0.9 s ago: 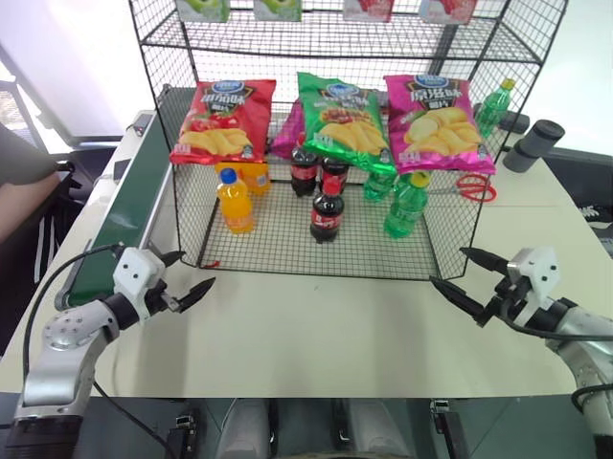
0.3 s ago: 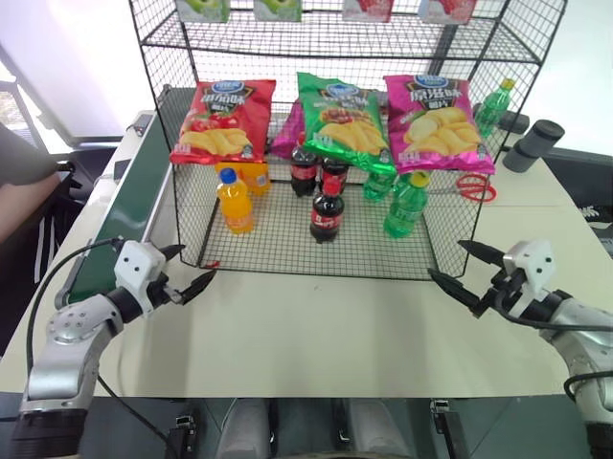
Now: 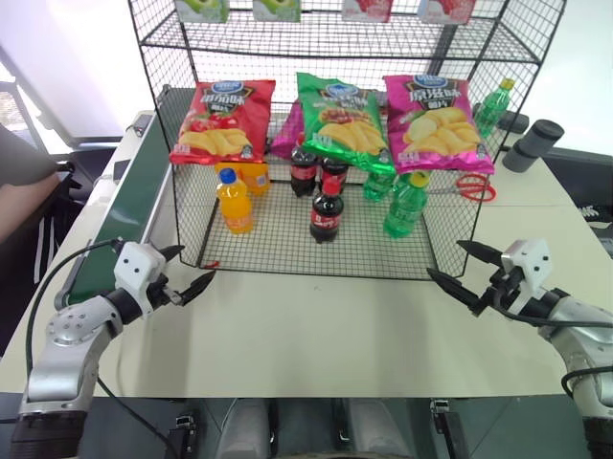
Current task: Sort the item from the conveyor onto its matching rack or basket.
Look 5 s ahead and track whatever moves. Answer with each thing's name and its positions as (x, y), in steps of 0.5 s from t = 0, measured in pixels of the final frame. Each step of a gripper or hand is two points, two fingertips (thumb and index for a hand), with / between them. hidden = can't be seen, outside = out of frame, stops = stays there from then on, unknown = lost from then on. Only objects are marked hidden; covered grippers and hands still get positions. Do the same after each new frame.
cola bottle with red cap: (327, 211) (327, 211) (327, 211) (307, 216) (51, 145) (138, 89) (156, 83) (151, 98) (138, 118) (125, 143) (109, 170)
left gripper: (185, 246)/(216, 270) (176, 241)/(209, 265) (163, 239)/(199, 259) (164, 237)/(200, 257) (151, 237)/(189, 251) (87, 243)/(133, 241) (77, 241)/(125, 234) stops
right gripper: (456, 242)/(426, 269) (455, 242)/(425, 269) (450, 244)/(421, 270) (449, 245)/(420, 272) (432, 243)/(403, 269) (398, 231)/(370, 258) (359, 232)/(332, 262) (321, 243)/(298, 280) (309, 244)/(287, 283) (305, 247)/(283, 286) (303, 248)/(282, 288)
human hand: outside outside (324, 188)/(343, 196) (302, 186)/(323, 194) (23, 73)/(42, 88) (115, 56)/(135, 47) (113, 47)/(150, 23) outside outside outside outside

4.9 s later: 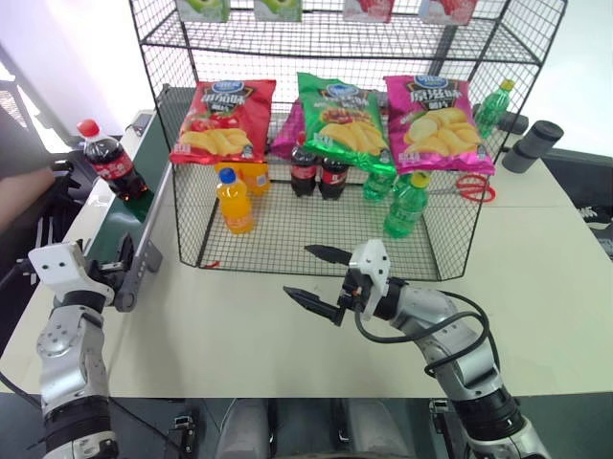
cola bottle with red cap: (113, 163) (95, 201) (81, 227) (137, 216) (214, 214) (276, 230) (340, 238) (330, 220) (325, 212) stops
left gripper: (80, 239)/(128, 232) (80, 239)/(129, 232) (74, 240)/(120, 233) (126, 226)/(171, 228) (197, 224)/(235, 239) (250, 236)/(277, 263) (267, 247)/(288, 279) (228, 243)/(257, 270) (212, 240)/(243, 264) (210, 237)/(241, 262) (202, 237)/(233, 261)
right gripper: (304, 248)/(283, 288) (302, 250)/(281, 291) (300, 251)/(279, 292) (306, 245)/(286, 285) (318, 237)/(294, 273) (329, 232)/(299, 260) (349, 222)/(317, 242) (340, 210)/(312, 220) (353, 215)/(326, 229) (381, 233)/(354, 257) (422, 243)/(394, 272)
human hand: outside outside outside outside outside outside (130, 130)/(141, 131) (39, 171)/(44, 177) outside outside outside

